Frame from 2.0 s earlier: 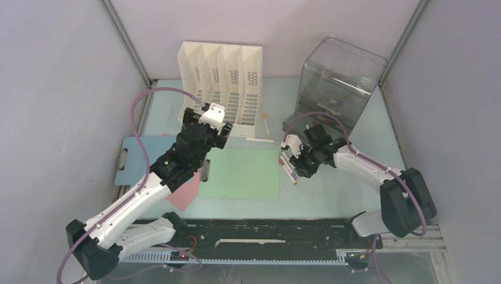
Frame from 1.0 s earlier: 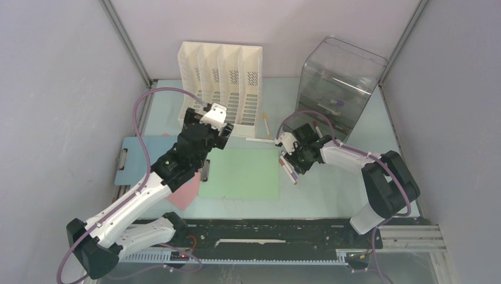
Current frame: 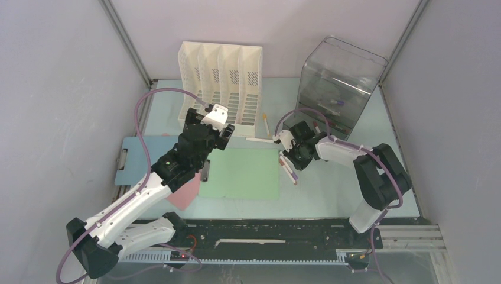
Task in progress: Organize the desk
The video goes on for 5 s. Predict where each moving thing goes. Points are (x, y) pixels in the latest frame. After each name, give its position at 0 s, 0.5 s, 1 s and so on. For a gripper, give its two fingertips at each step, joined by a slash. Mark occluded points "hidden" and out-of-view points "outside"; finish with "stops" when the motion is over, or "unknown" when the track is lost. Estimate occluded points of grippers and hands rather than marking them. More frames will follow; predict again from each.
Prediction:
white marker with teal cap: (290, 163) (290, 162) (292, 153) (296, 138) (295, 139) (294, 139) (296, 136) (298, 133) (300, 131) hidden (306, 136)
robot's left gripper: (199, 118)/(223, 128) (199, 118)/(223, 129) (200, 118)/(224, 129) (217, 122)/(239, 135) (260, 133)/(274, 144) (284, 136)/(293, 141) (297, 135)/(297, 135) (299, 129)/(299, 129) (303, 118)/(303, 118) (307, 114)/(309, 112) (300, 119)/(312, 111)
robot's right gripper: (297, 167)/(298, 165) (298, 166)/(299, 165) (300, 161)/(300, 160) (304, 147)/(304, 147) (302, 149)/(303, 148) (301, 150)/(302, 149) (301, 150)/(302, 150) (303, 158)/(309, 147) (309, 154)/(316, 144) (311, 153)/(319, 142) (312, 152)/(321, 142)

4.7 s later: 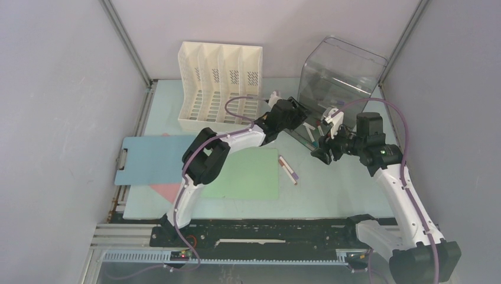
white marker with brown cap: (287, 172) (287, 172) (287, 172) (287, 172) (287, 172) (287, 172) (287, 172) (286, 172) (284, 172) (276, 172) (281, 169)
robot's left gripper: (303, 121)/(312, 112) (290, 111)/(304, 105) (265, 131)/(283, 132) (273, 159)/(287, 157) (281, 171)/(290, 170) (284, 170)/(291, 169) (283, 169)/(290, 169) (280, 170)/(287, 171) (283, 170)/(283, 171) (274, 172)/(274, 172) (281, 162)/(281, 162)
robot's right gripper: (312, 153)/(320, 142) (313, 152)/(321, 142) (313, 153)/(321, 143) (312, 154)/(321, 143) (313, 153)/(321, 143) (313, 153)/(321, 143) (313, 153)/(321, 143) (313, 154)/(321, 143) (313, 154)/(321, 143) (312, 154)/(320, 143) (306, 166)/(311, 150)

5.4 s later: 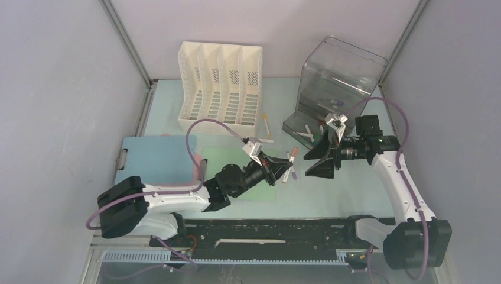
white marker with brown cap: (290, 165) (299, 169) (305, 171) (310, 166) (319, 155) hidden (323, 133) (321, 138) stops
robot's left gripper: (292, 162)/(292, 162) (305, 169)/(305, 169) (307, 169)/(308, 169) (288, 160)/(299, 170) (254, 160)/(272, 170) (244, 166)/(261, 176) (243, 168)/(261, 177) (245, 170)/(263, 179) (261, 169)/(279, 180) (284, 165)/(300, 169) (291, 165)/(297, 167)
robot's right gripper: (305, 171)/(304, 157) (307, 166)/(308, 152) (304, 160)/(304, 160) (307, 157)/(307, 157) (317, 148)/(317, 148) (312, 136)/(312, 136) (326, 124)/(326, 124) (325, 125)/(329, 123) (317, 132)/(328, 123) (316, 140)/(327, 128) (318, 139)/(329, 128)

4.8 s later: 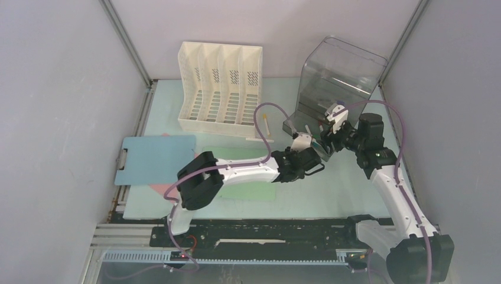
white marker with purple cap: hidden hidden (291, 166) (286, 165) (279, 165) (282, 166) (290, 167) (300, 167) (309, 166) (310, 166) (312, 160)
robot's left gripper: (291, 166)/(298, 168) (286, 165)/(294, 167) (287, 166)/(293, 168) (284, 168)/(284, 168) (280, 166)/(280, 166) (282, 166)/(282, 167) (287, 167)/(288, 167) (300, 168)/(300, 168) (309, 169)/(310, 169) (308, 166)/(312, 170) (283, 157)/(300, 173)
robot's right gripper: (317, 139)/(328, 128) (318, 139)/(329, 128) (318, 140)/(329, 128) (317, 141)/(328, 129) (312, 148)/(320, 133) (309, 157)/(312, 140) (308, 164)/(308, 148) (308, 166)/(306, 151) (308, 165)/(306, 155) (307, 159)/(307, 159) (309, 155)/(309, 154)

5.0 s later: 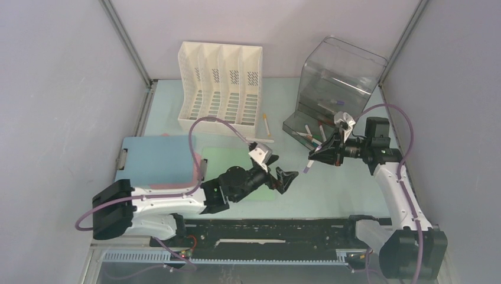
white marker with purple cap: (312, 159) (326, 143) (331, 137) (333, 140) (334, 142) hidden hidden (336, 143) hidden hidden (337, 144)
robot's left gripper: (280, 157)/(297, 172) (258, 158)/(278, 170) (255, 159)/(275, 170) (254, 156)/(274, 166) (263, 144)/(283, 147) (261, 138)/(277, 140) (258, 137)/(273, 142) (248, 128)/(266, 135) (248, 128)/(267, 138) stops
robot's right gripper: (309, 154)/(309, 153) (323, 139)/(324, 138) (331, 125)/(333, 125) (317, 133)/(338, 126) (315, 143)/(330, 131) (316, 146)/(330, 133) (322, 142)/(332, 134) (330, 137)/(330, 137) (333, 144)/(333, 144) (334, 141)/(334, 141) (319, 132)/(323, 127)

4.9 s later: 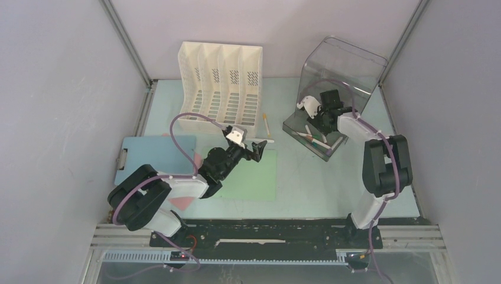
robot's left gripper: (247, 130)/(266, 140) (244, 129)/(264, 139) (236, 128)/(257, 134) (234, 129)/(255, 135) stops
robot's right gripper: (322, 131)/(326, 126) (290, 140)/(295, 134) (267, 132)/(275, 126) (266, 132)/(272, 129) (268, 132)/(272, 131) (272, 130)/(273, 130) (273, 131)/(273, 131) (275, 134)/(276, 134) (269, 131)/(274, 127) (272, 131)/(274, 129) (277, 137)/(278, 136)

